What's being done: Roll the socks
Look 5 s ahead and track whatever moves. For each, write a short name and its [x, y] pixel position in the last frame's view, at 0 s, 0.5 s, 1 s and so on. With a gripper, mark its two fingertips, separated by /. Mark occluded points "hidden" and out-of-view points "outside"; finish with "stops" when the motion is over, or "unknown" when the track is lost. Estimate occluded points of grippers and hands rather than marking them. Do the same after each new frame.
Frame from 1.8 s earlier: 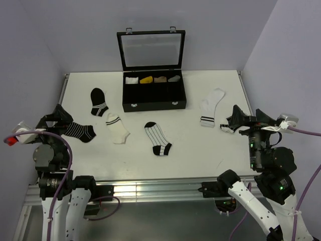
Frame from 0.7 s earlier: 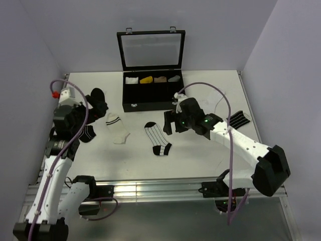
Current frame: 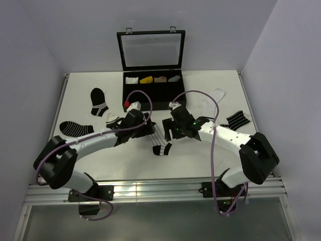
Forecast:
white pinstriped sock with black toe and heel: [157, 139] [157, 139] [159, 137] [160, 135] [162, 134] [162, 134] [162, 134] [162, 134] [159, 132] stops
robot's left gripper: [142, 132]/[154, 129] [148, 130]/[159, 127] [151, 125]/[162, 124] [164, 121]/[176, 124] [137, 104]/[153, 102] [99, 114]/[115, 106] [95, 115]/[112, 107] [97, 115]/[113, 107] [99, 115]/[115, 108] [104, 119]/[120, 113] [109, 122]/[124, 115]
robot's right gripper: [166, 137]/[178, 134] [168, 140]/[180, 137] [168, 143]/[180, 140] [177, 134]/[190, 133] [171, 137]/[180, 134] [160, 142]/[169, 140] [145, 145]/[154, 142] [148, 148]/[157, 144] [140, 146]/[149, 143] [143, 142]/[151, 137] [149, 145]/[155, 138]

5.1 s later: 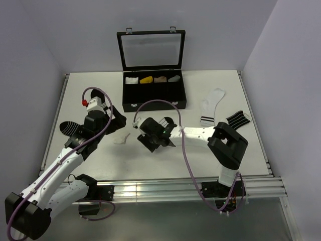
robot's left gripper: [110, 124]/[125, 118] [111, 124]/[125, 118] [111, 124]/[125, 118] [110, 124]/[125, 117] [110, 124]/[125, 117] [113, 126]/[126, 119] [123, 136]/[134, 128] [128, 147]/[138, 138] [134, 142]/[141, 135] [136, 141]/[140, 137] [139, 139]/[139, 139]
robot's right gripper: [149, 147]/[154, 141] [148, 149]/[152, 142] [150, 146]/[154, 140] [150, 146]/[154, 141] [151, 144]/[151, 143] [146, 145]/[146, 145] [145, 146]/[145, 146] [146, 143]/[146, 143] stops

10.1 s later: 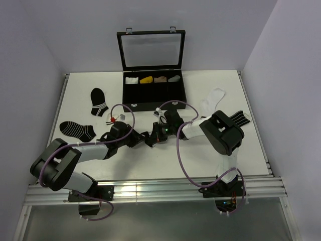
robot's left gripper: [145, 138]/[145, 138] [146, 137]/[146, 136] [146, 137]/[146, 137] [147, 136]/[147, 136] [147, 136]/[147, 136] [147, 136]/[147, 136] [148, 136]/[148, 136] [146, 137]/[148, 135] [137, 136]/[144, 129] [139, 141]/[146, 134] [143, 139]/[147, 135]
robot's right gripper: [148, 142]/[148, 142] [148, 142]/[148, 142] [148, 142]/[148, 142] [151, 139]/[154, 138] [149, 140]/[152, 137] [148, 143]/[152, 140] [148, 142]/[152, 139] [149, 140]/[149, 140] stops

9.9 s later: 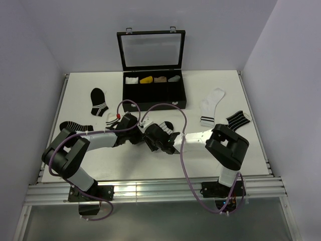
robot's left gripper: [146, 138]/[146, 138] [142, 141]/[144, 138] [137, 143]/[144, 135] [141, 140]/[144, 137] stops

